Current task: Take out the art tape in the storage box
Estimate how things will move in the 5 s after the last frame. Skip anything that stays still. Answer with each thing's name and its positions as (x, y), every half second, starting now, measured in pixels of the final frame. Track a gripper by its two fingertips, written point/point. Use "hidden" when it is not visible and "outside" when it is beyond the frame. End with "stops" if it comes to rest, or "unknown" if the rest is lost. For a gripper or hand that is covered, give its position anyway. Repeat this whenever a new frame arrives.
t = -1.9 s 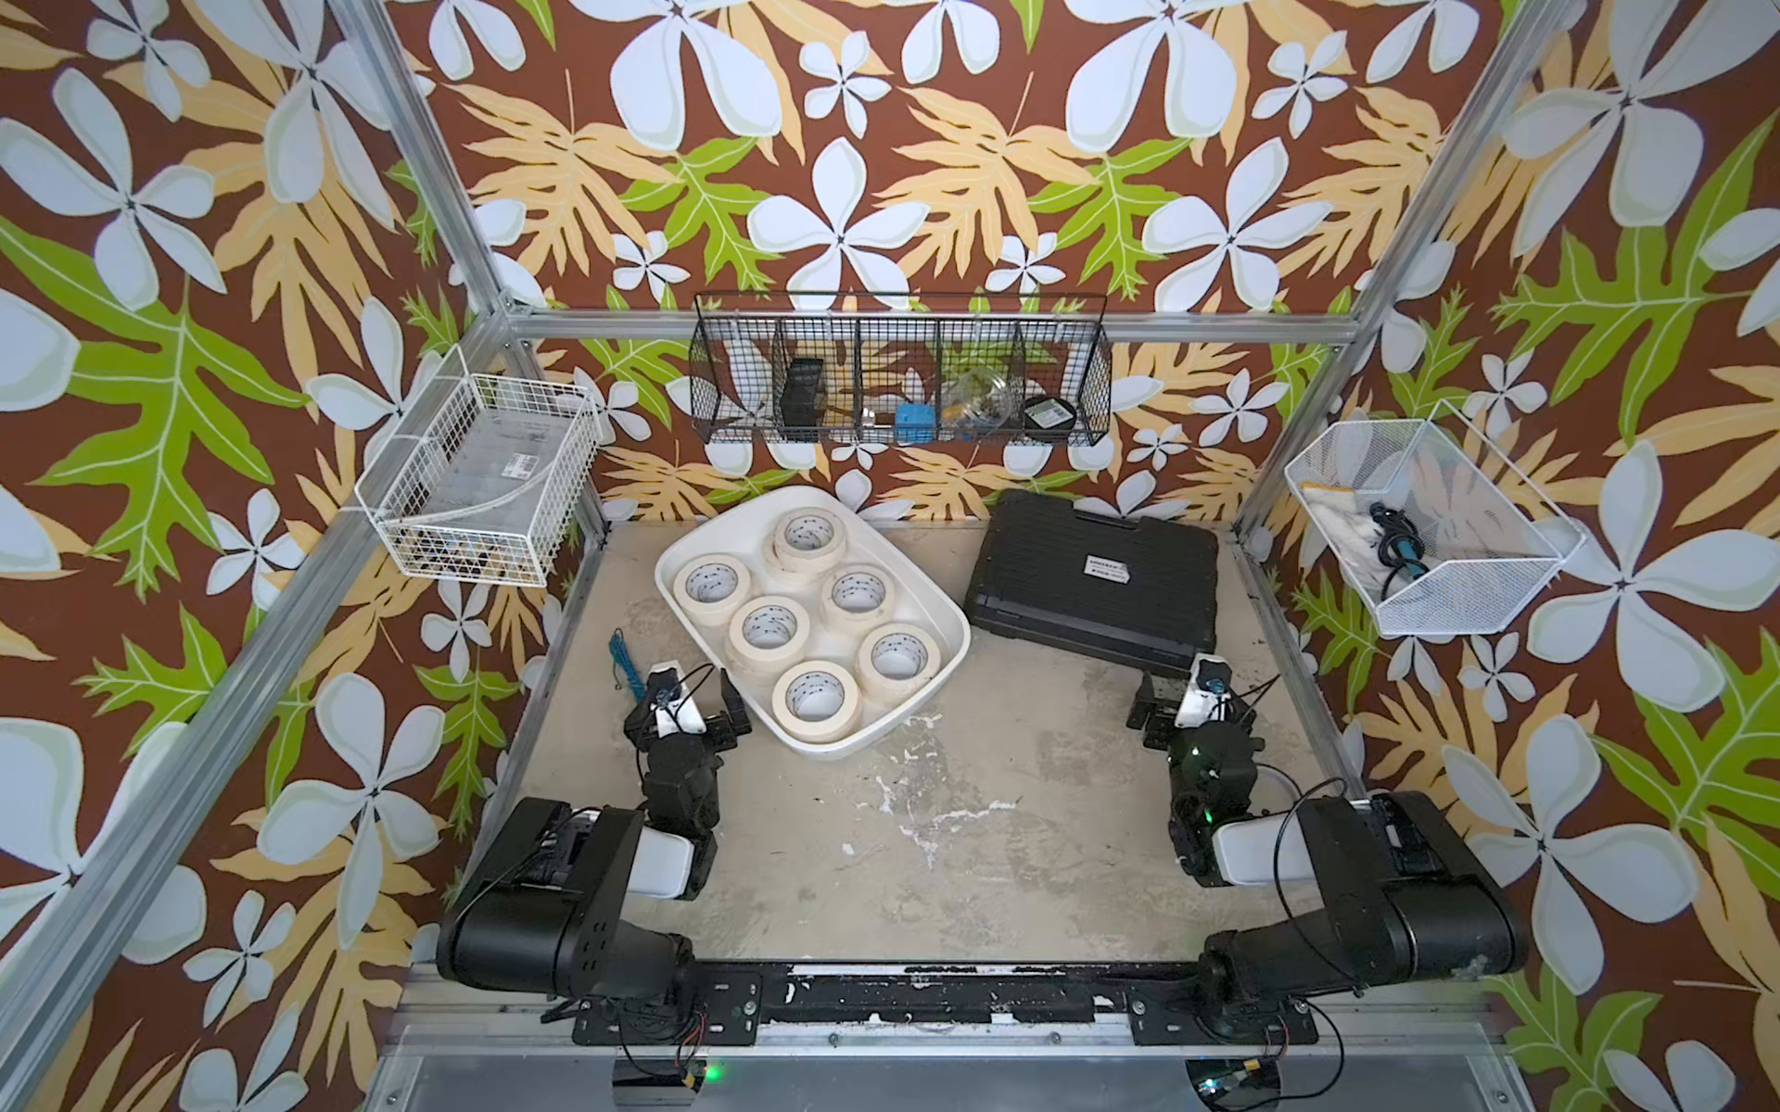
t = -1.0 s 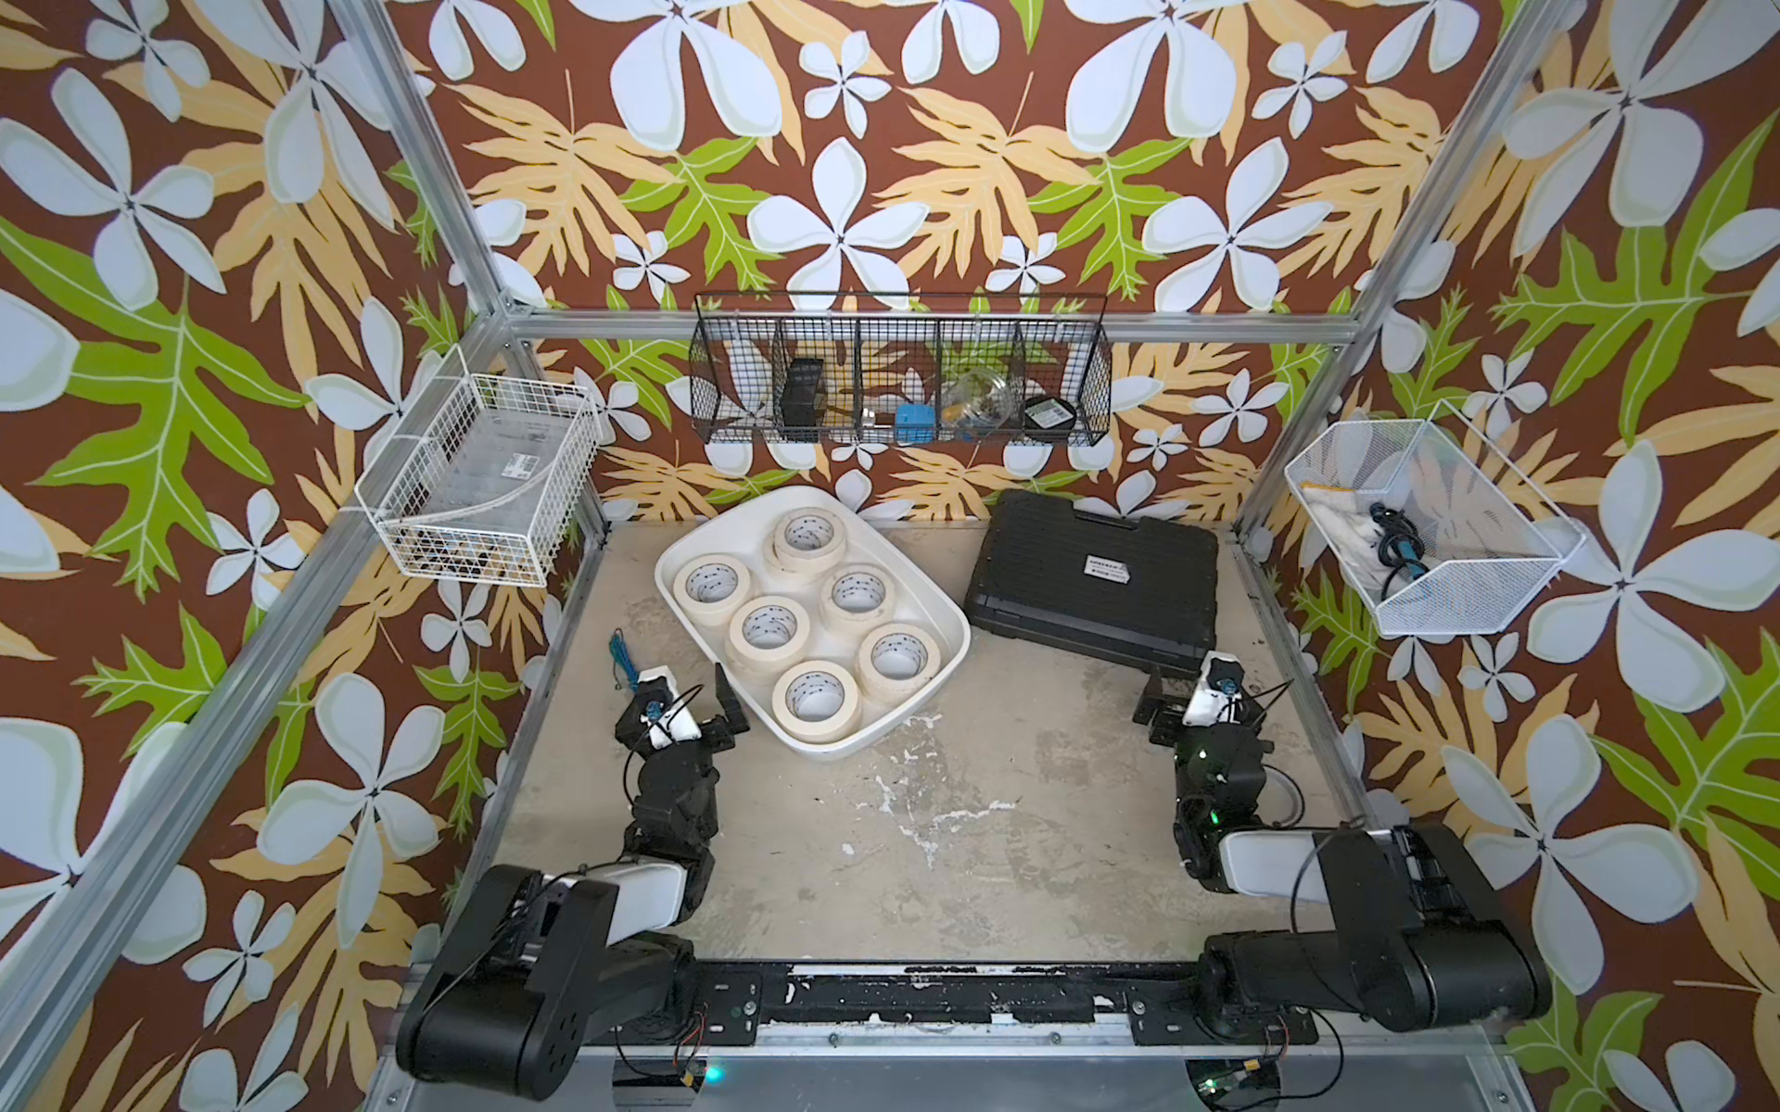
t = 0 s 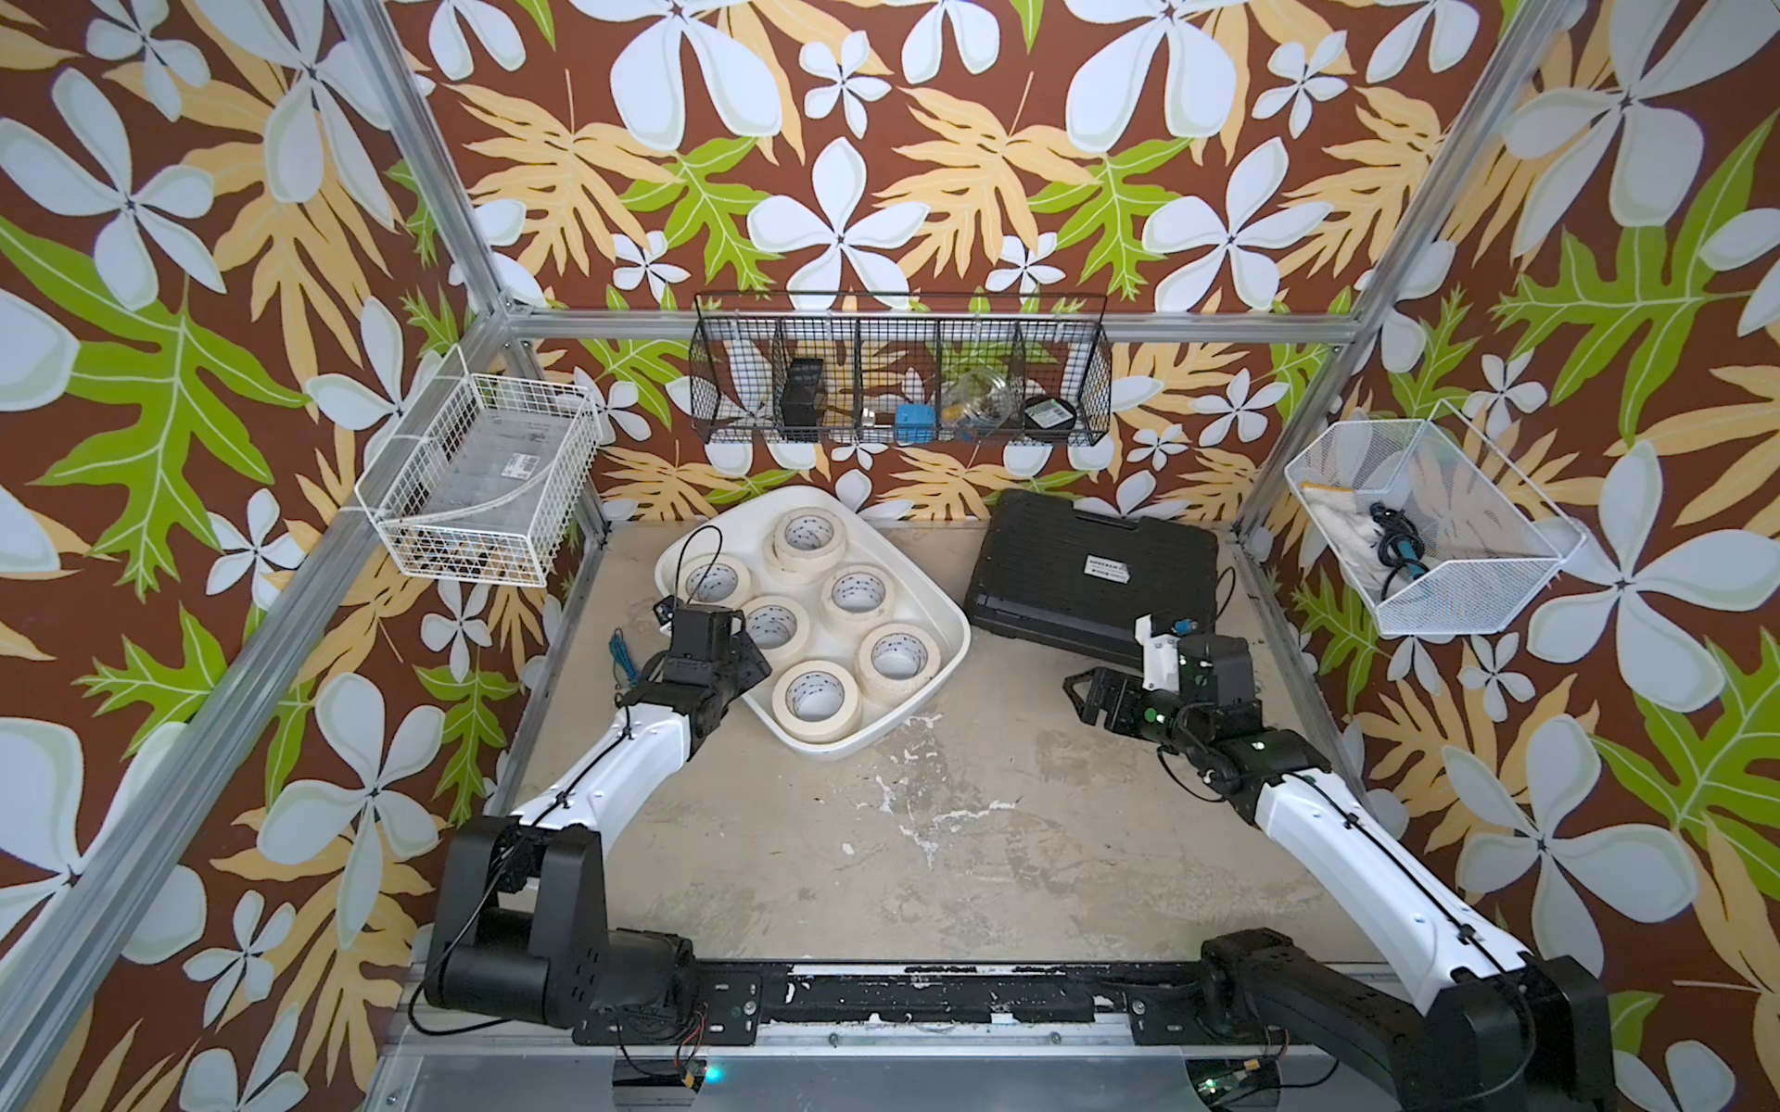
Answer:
white plastic storage box: (812, 620) (812, 622) (814, 629) (850, 644) (870, 646) stops
cream masking tape roll: (859, 592) (859, 594) (859, 604) (897, 631) (918, 643) stops
cream masking tape roll: (770, 631) (770, 632) (770, 636) (802, 646) (820, 639) stops
cream masking tape roll: (807, 534) (808, 535) (816, 543) (869, 558) (906, 566) stops
cream masking tape roll: (712, 587) (713, 587) (719, 587) (758, 587) (797, 575) stops
cream masking tape roll: (898, 659) (898, 662) (894, 676) (917, 707) (914, 726) stops
left gripper: (731, 642)/(762, 670) (734, 668)/(750, 684) (734, 672)/(746, 684) (756, 682)/(768, 691) (767, 673)/(780, 679) (763, 648)/(779, 667) (755, 633)/(776, 669) (754, 640)/(776, 681) (758, 644)/(780, 688) (761, 645)/(783, 689) (805, 628)/(818, 673)
right gripper: (1068, 681)/(1082, 714) (1048, 687)/(1065, 723) (1016, 689)/(1035, 725) (987, 683)/(1002, 717) (959, 677)/(976, 708) (949, 656)/(966, 691) (926, 635)/(941, 671) (918, 627)/(932, 658) (922, 634)/(945, 652) (929, 631)/(948, 643) (937, 630)/(948, 643)

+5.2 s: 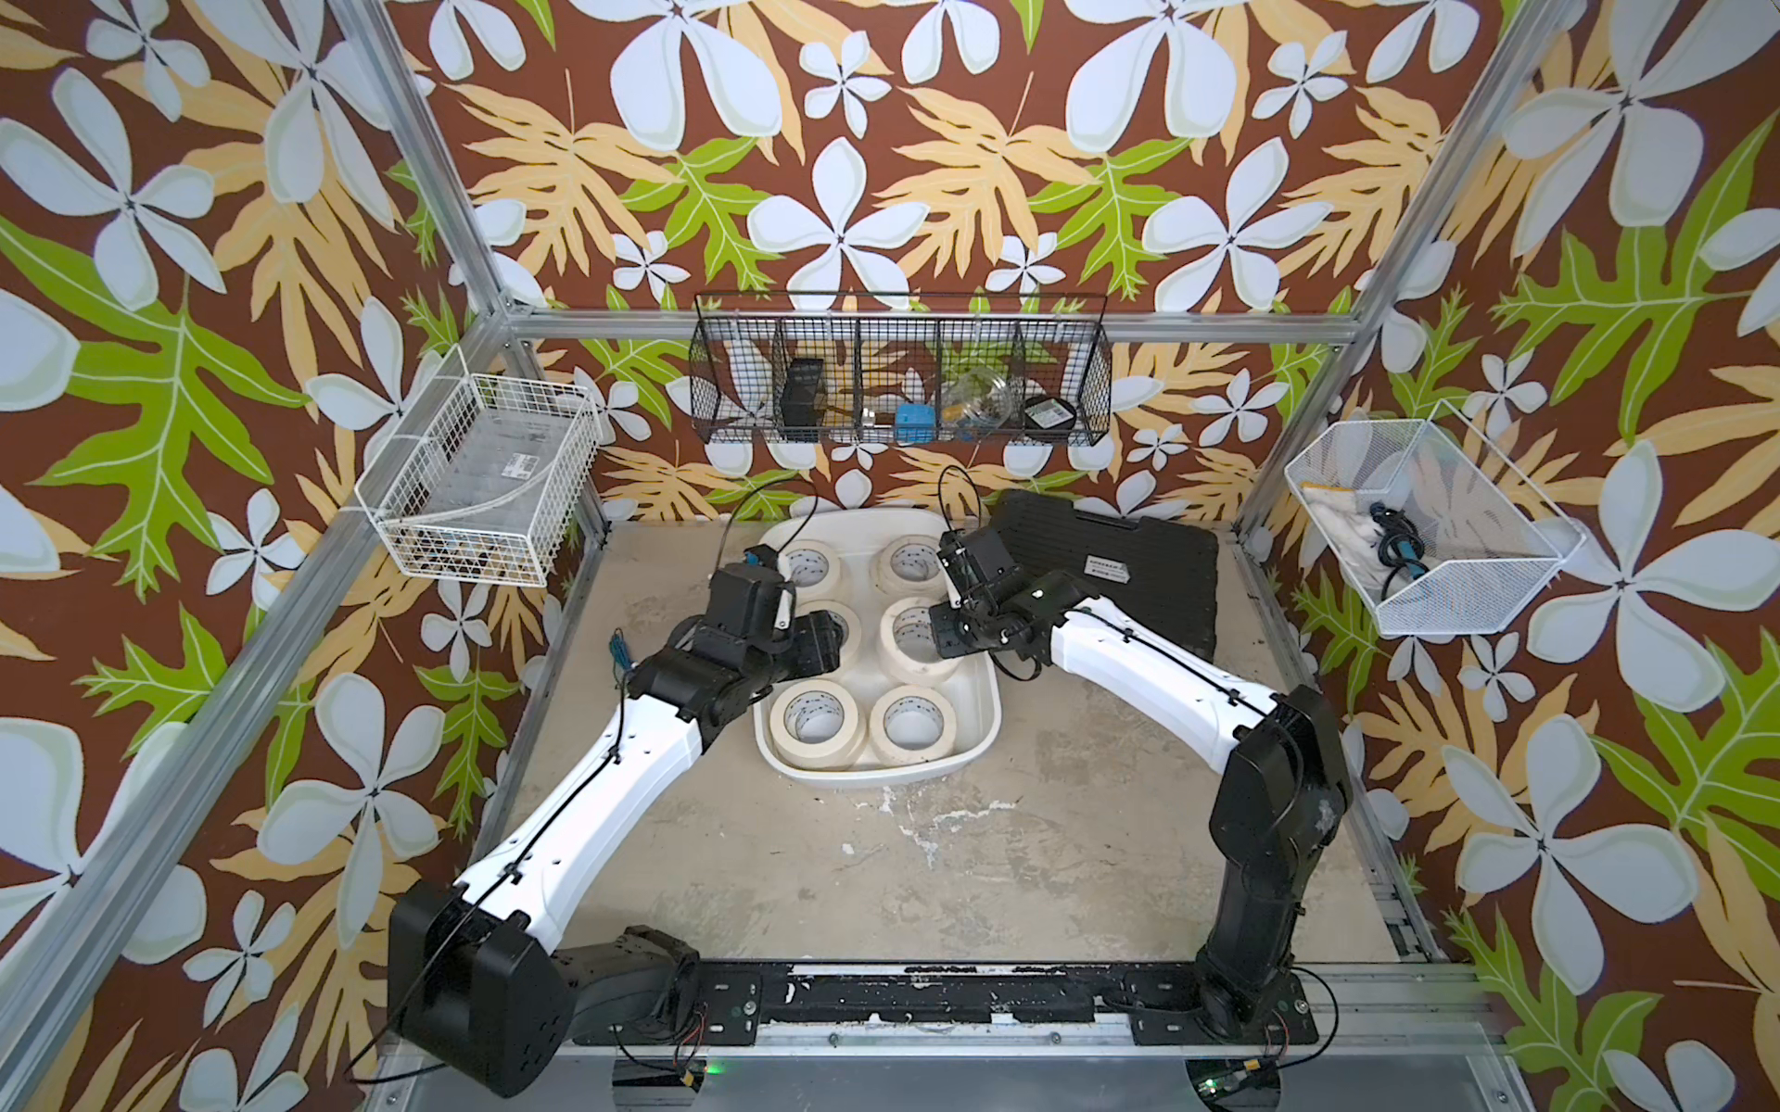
cream masking tape roll: (923, 637) (912, 646) (901, 647) (845, 644) (717, 643) (704, 659) stops
left gripper: (834, 617)/(840, 662) (886, 625)/(891, 663) (883, 643)/(887, 663) (823, 644)/(832, 657) (695, 643)/(706, 653) (682, 659)/(696, 662) (684, 662)/(701, 662) (684, 670)/(715, 656) (684, 670)/(720, 650) (699, 653)/(732, 644) (726, 633)/(745, 676)
right gripper: (940, 631)/(948, 645) (928, 638)/(936, 660) (919, 629)/(927, 663) (921, 606)/(931, 651) (959, 633)/(973, 678) (967, 654)/(981, 698) (962, 659)/(979, 701) (960, 662)/(976, 703) (957, 657)/(973, 698) (938, 628)/(954, 669) (898, 599)/(909, 638)

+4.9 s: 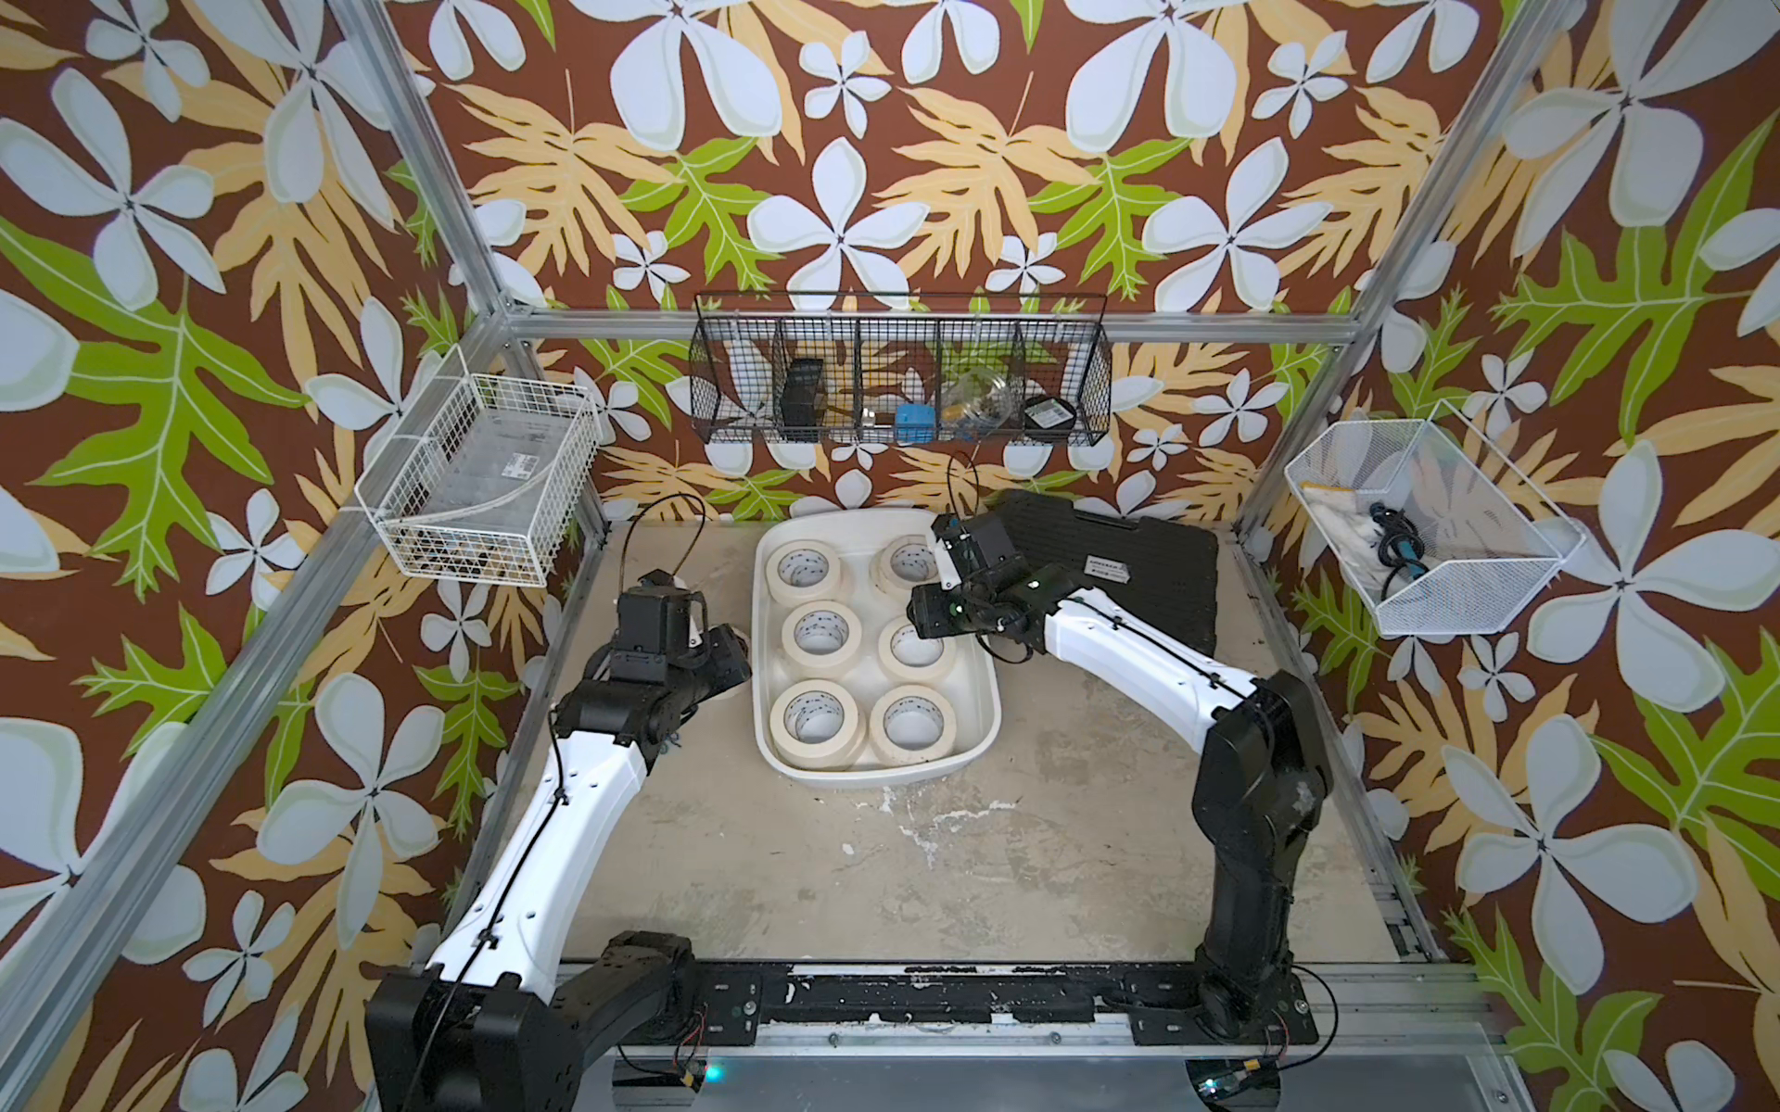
cream masking tape roll: (820, 634) (820, 634) (820, 634) (820, 634) (820, 634) (826, 637) (864, 619) (897, 640) (913, 661) (901, 659) (818, 665)
left gripper: (726, 631)/(745, 673) (726, 642)/(745, 689) (726, 648)/(745, 695) (726, 648)/(745, 695) (726, 648)/(745, 695) (726, 645)/(745, 692) (754, 607)/(767, 656) (833, 602)/(839, 652) (894, 632)/(895, 672) (880, 657)/(884, 673) (793, 665)/(802, 678)
right gripper: (909, 595)/(921, 634) (854, 614)/(865, 653) (843, 606)/(854, 642) (840, 609)/(854, 645) (840, 617)/(857, 642) (845, 625)/(859, 637) (883, 610)/(895, 625) (918, 632)/(928, 648) (937, 652)/(943, 671) (937, 638)/(947, 680) (938, 633)/(952, 677)

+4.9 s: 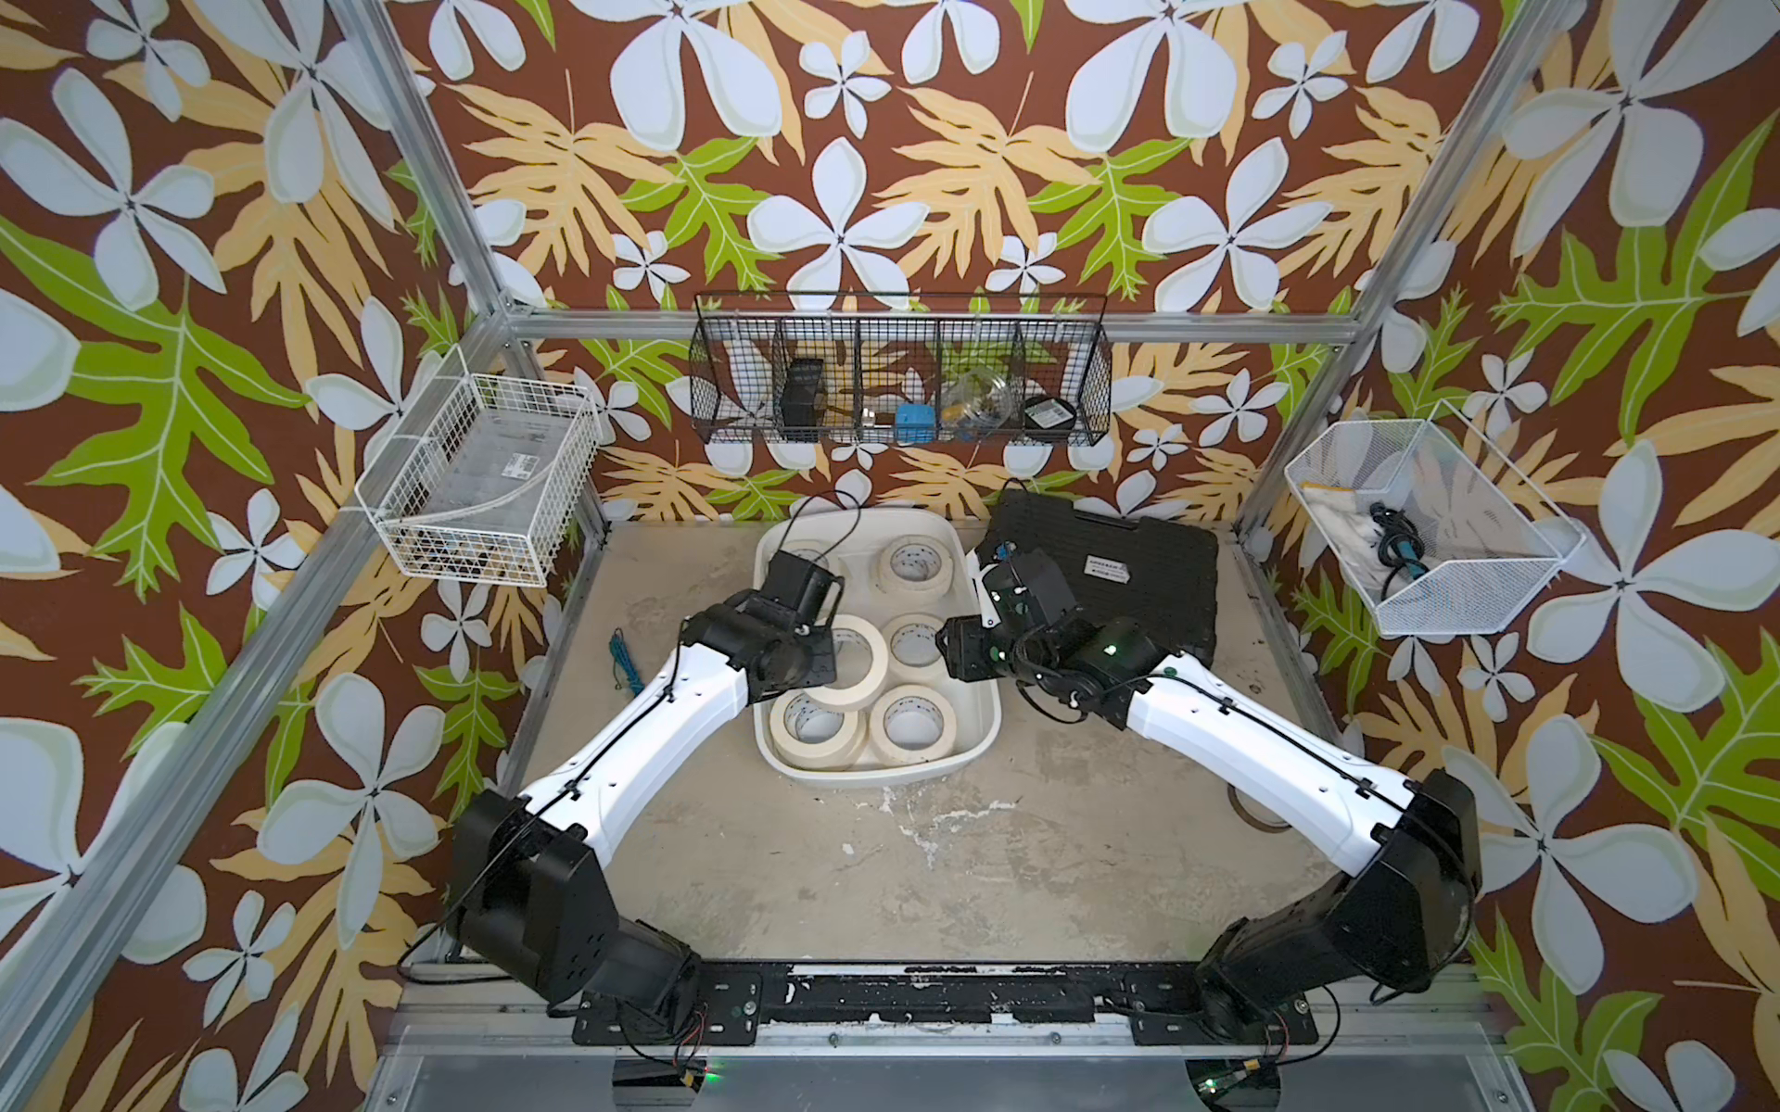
cream masking tape roll: (843, 659) (720, 689) (697, 703) (693, 726) (715, 731) (684, 731) (698, 728) stops
left gripper: (818, 659)/(826, 673) (695, 689)/(706, 698) (674, 706)/(688, 712) (670, 726)/(684, 731) (693, 731)/(706, 734) (662, 731)/(679, 731) (676, 728)/(693, 731) (681, 739)/(709, 726) (670, 746)/(709, 723) (656, 721)/(700, 694) (660, 712)/(703, 684)
right gripper: (937, 631)/(951, 676) (940, 639)/(954, 684) (933, 644)/(947, 686) (932, 648)/(946, 689) (932, 651)/(946, 692) (932, 653)/(946, 695) (932, 653)/(946, 695) (921, 637)/(937, 678) (921, 604)/(933, 646) (905, 573)/(914, 613) (914, 569)/(923, 604)

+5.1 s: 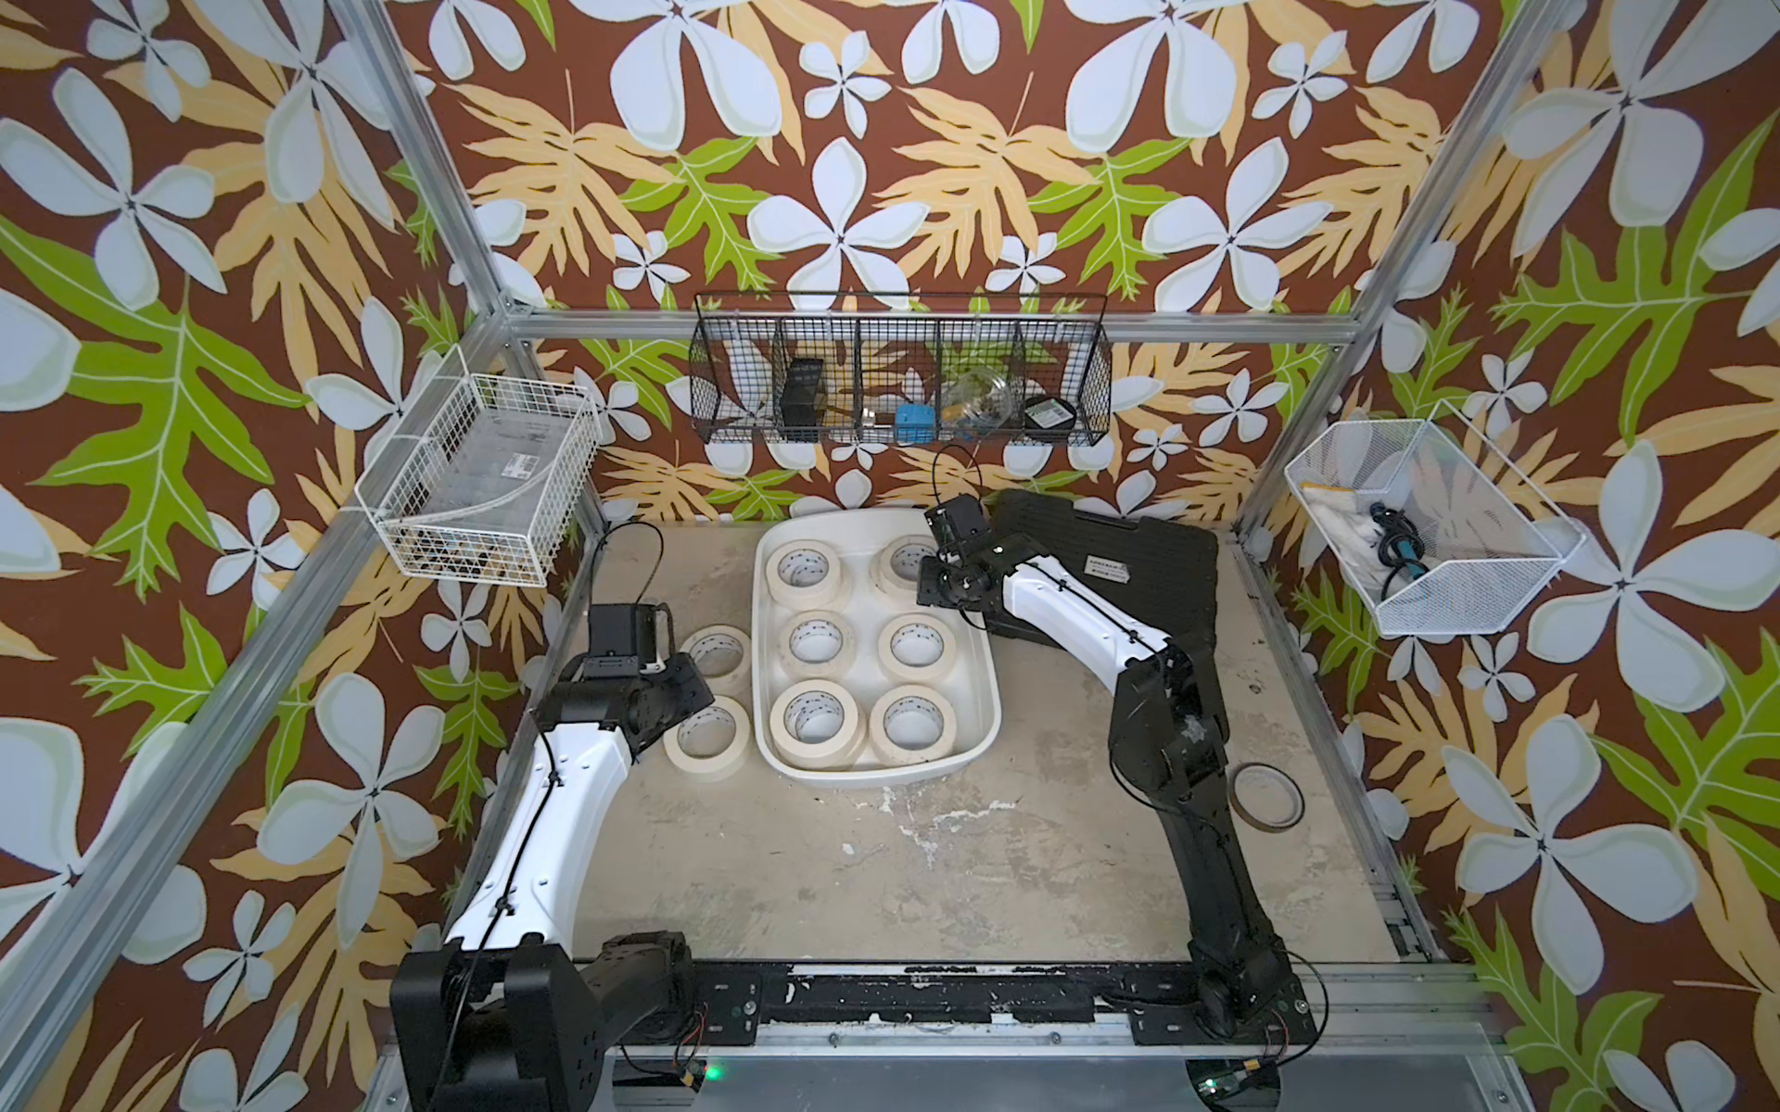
cream masking tape roll: (912, 564) (912, 564) (911, 564) (908, 562) (904, 562) (896, 566) (887, 582) (884, 573) (871, 651) (871, 673) (868, 673)
left gripper: (662, 712)/(704, 684) (664, 717)/(705, 689) (665, 721)/(707, 693) (667, 722)/(708, 696) (667, 723)/(710, 698) (669, 722)/(712, 697) (684, 706)/(719, 690) (737, 637)/(756, 681) (804, 620)/(812, 667) (854, 653)/(854, 692) (845, 666)/(846, 686)
right gripper: (918, 570)/(926, 603) (916, 570)/(933, 598) (915, 570)/(936, 593) (915, 570)/(933, 589) (914, 571)/(930, 586) (911, 575)/(924, 587) (904, 581)/(917, 595) (907, 567)/(915, 581) (896, 637)/(904, 653) (893, 659)/(901, 676) (892, 654)/(900, 677)

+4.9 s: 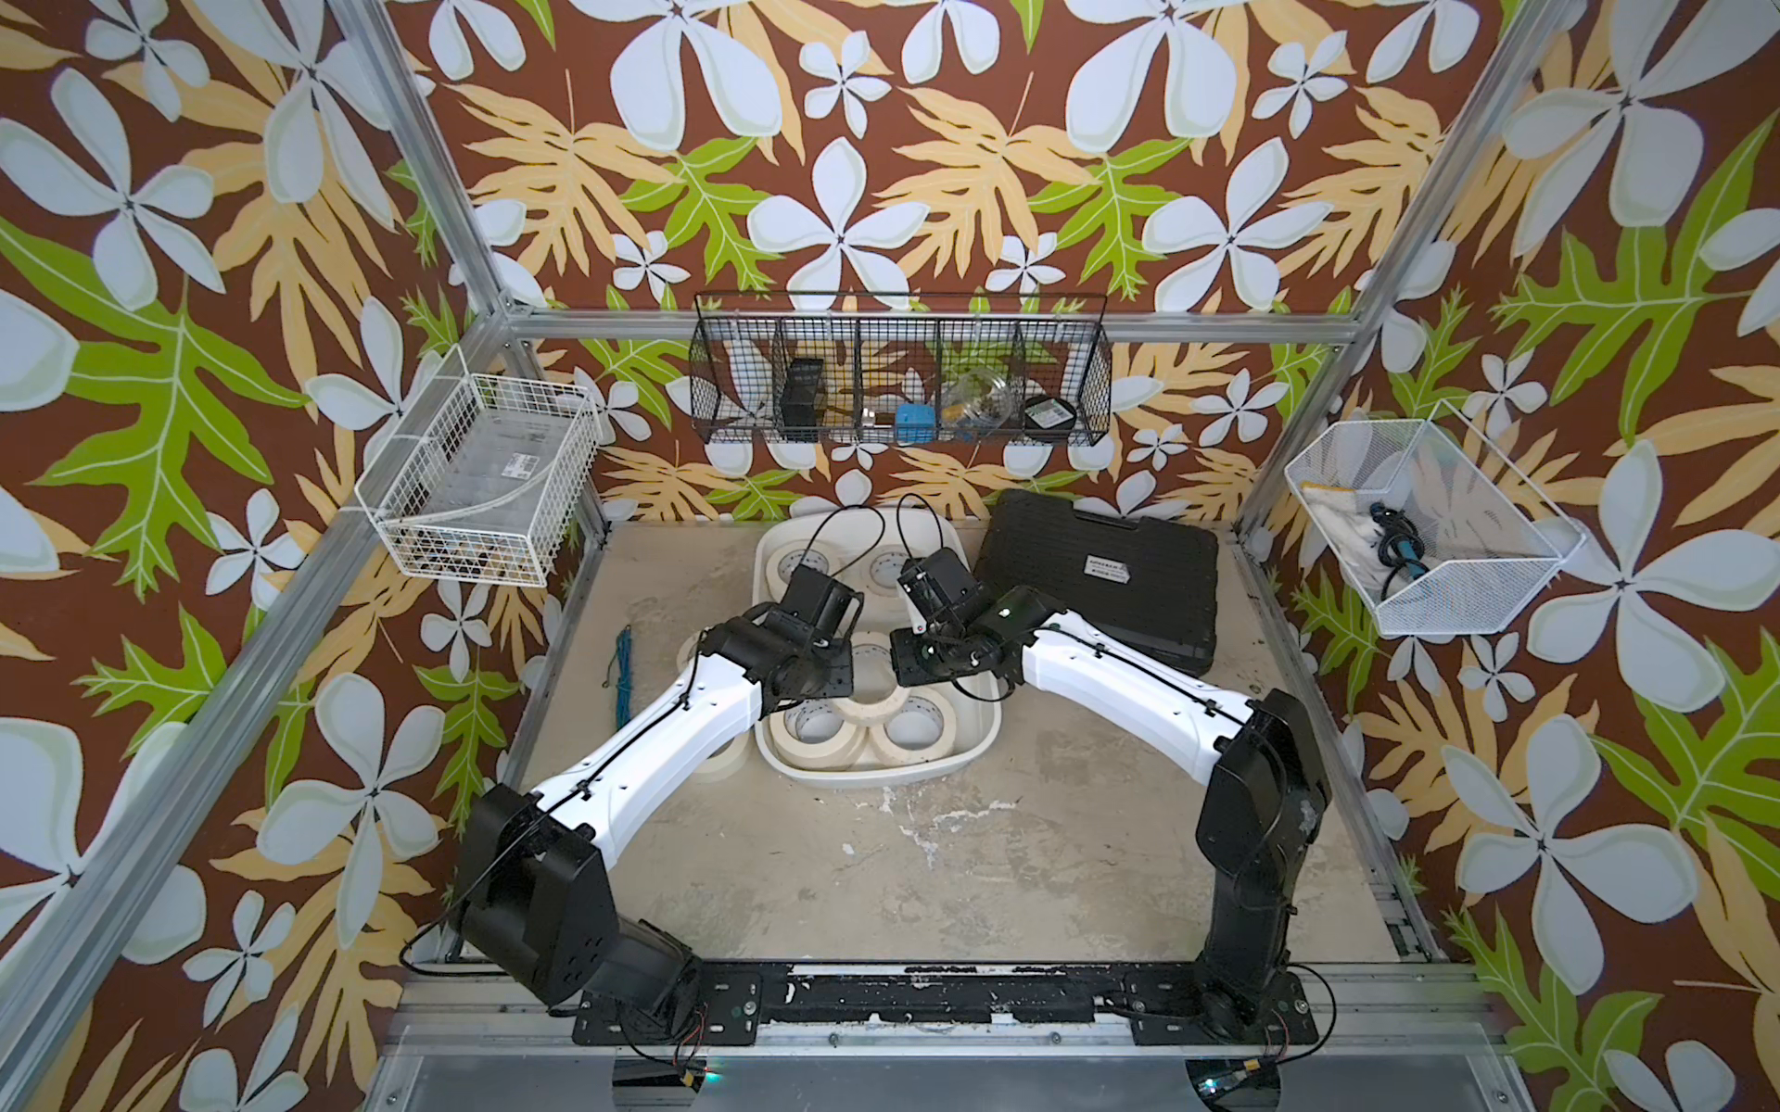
cream masking tape roll: (868, 673) (868, 673) (809, 625) (721, 583) (710, 560) (713, 572) (713, 586) stops
left gripper: (845, 664)/(845, 687) (843, 670)/(848, 684) (787, 623)/(798, 634) (700, 581)/(714, 589) (692, 559)/(706, 565) (696, 572)/(712, 573) (690, 590)/(723, 580) (679, 581)/(716, 565) (681, 587)/(715, 571) (692, 603)/(722, 601) (706, 618)/(730, 644)
right gripper: (893, 659)/(901, 676) (890, 642)/(898, 681) (896, 634)/(909, 676) (915, 646)/(934, 687) (933, 652)/(950, 693) (937, 657)/(956, 699) (939, 659)/(957, 701) (938, 647)/(955, 688) (924, 620)/(937, 662) (899, 606)/(909, 647) (869, 606)/(878, 644)

